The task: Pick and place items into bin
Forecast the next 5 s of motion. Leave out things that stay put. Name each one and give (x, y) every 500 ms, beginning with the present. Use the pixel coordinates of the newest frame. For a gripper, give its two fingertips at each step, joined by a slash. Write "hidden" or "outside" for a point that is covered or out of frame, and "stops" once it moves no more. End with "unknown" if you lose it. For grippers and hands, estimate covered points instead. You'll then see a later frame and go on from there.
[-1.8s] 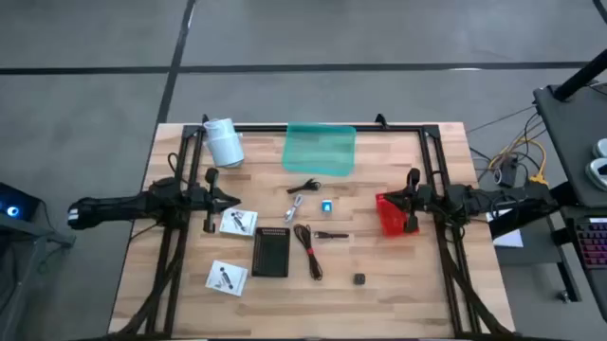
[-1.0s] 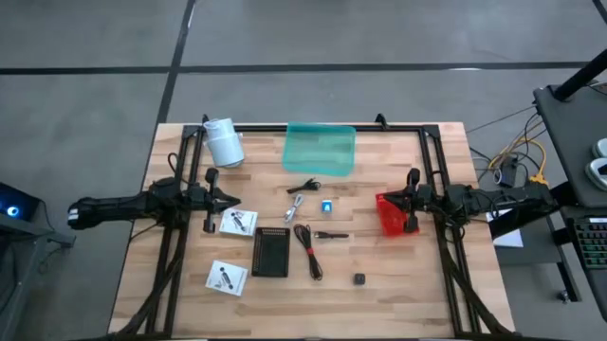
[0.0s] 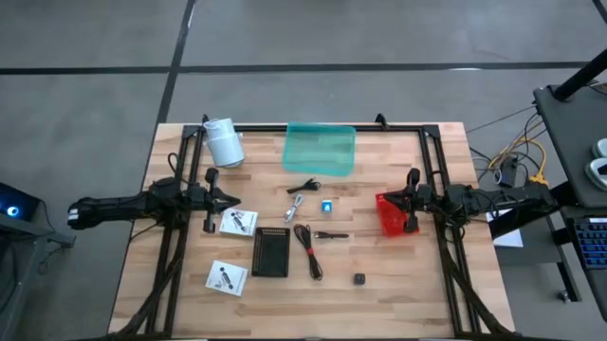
robot's left gripper: (240, 201)/(240, 201) (240, 201)/(240, 201) (240, 201)/(240, 201) (240, 201)/(240, 201) (240, 201)/(240, 201) (239, 194)/(239, 194) (236, 178)/(239, 186) (235, 170)/(238, 184) (241, 174)/(245, 187) stops
robot's right gripper: (383, 196)/(383, 196) (383, 196)/(383, 196) (383, 196)/(383, 196) (383, 196)/(383, 196) (383, 195)/(383, 195) (388, 186)/(388, 185) (379, 188)/(383, 174) (378, 182)/(383, 168) (347, 196)/(349, 180) (329, 206)/(329, 191) (324, 211)/(323, 197)

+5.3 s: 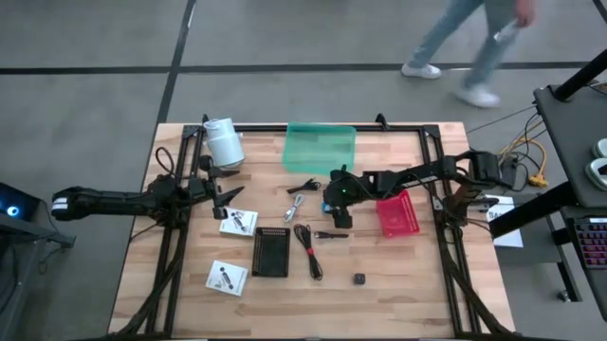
robot's right gripper: (324, 212)/(323, 198) (326, 213)/(325, 199) (326, 213)/(326, 199) (327, 214)/(326, 202) (326, 213)/(325, 201) (326, 214)/(323, 202) (326, 214)/(323, 203) (326, 213)/(324, 204) (325, 208)/(323, 198) (341, 209)/(340, 200) (366, 211)/(367, 201)

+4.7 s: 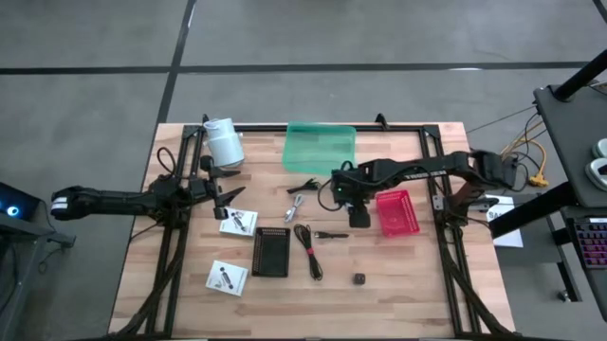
blue and white charger cube: hidden hidden (390, 200) hidden hidden hidden hidden (403, 220) stops
robot's right gripper: (350, 211)/(350, 201) (375, 209)/(377, 199) (389, 207)/(394, 198) (390, 207)/(397, 201) (390, 206)/(397, 201) (390, 206)/(397, 201) (389, 207)/(398, 200) (386, 208)/(397, 198) (361, 207)/(367, 195) (349, 223)/(352, 210) (362, 264)/(361, 249)

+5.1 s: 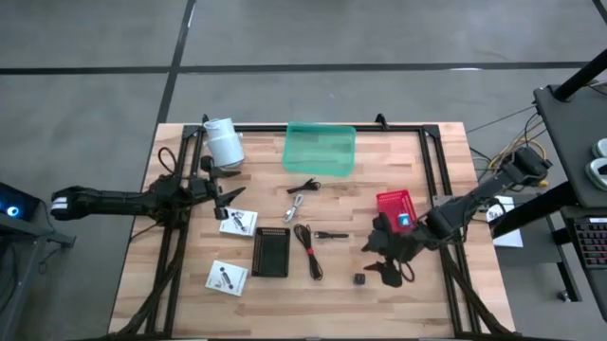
robot's right gripper: (364, 268)/(362, 252) (360, 287)/(357, 266) (357, 290)/(357, 268) (359, 287)/(359, 266) (359, 286)/(359, 267) (359, 282)/(359, 271) (371, 266)/(372, 258) (384, 240)/(387, 232) (392, 220)/(398, 215) (391, 208)/(399, 205) (397, 208)/(405, 205)

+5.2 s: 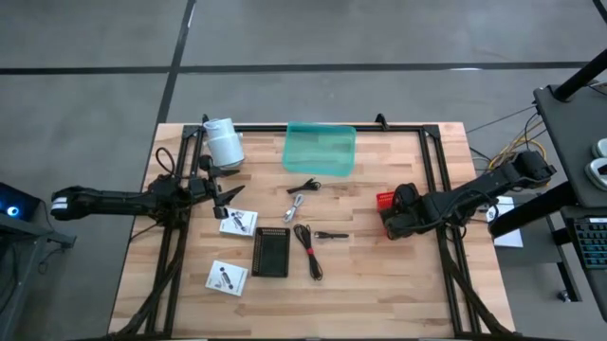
slim bundled black cable: (331, 235) (331, 235) (331, 235) (331, 235) (331, 235) (331, 235) (330, 231) (326, 209) (323, 188) (322, 164) (331, 140)
robot's right gripper: (397, 207)/(404, 204) (395, 206)/(405, 202) (387, 201)/(398, 196) (347, 211)/(352, 200) (336, 235)/(337, 223) (337, 242)/(338, 230) (338, 243)/(339, 234) (331, 228)/(331, 228) (326, 193)/(326, 193) (327, 165)/(327, 165) (337, 143)/(337, 143)

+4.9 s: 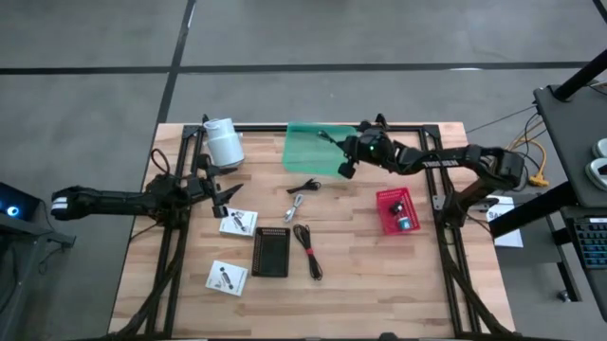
slim bundled black cable: (331, 140) (332, 138) (333, 153) (335, 152) (335, 152) (335, 152) hidden (338, 148) (338, 148) hidden hidden
robot's right gripper: (336, 145)/(336, 144) (337, 142)/(337, 142) (335, 143)/(338, 138) (324, 171)/(324, 162) (318, 198)/(315, 190) (309, 199)/(307, 191) (304, 194)/(301, 187) (302, 190)/(300, 184) (305, 190)/(305, 190) (304, 187)/(304, 187) (304, 160)/(304, 160)

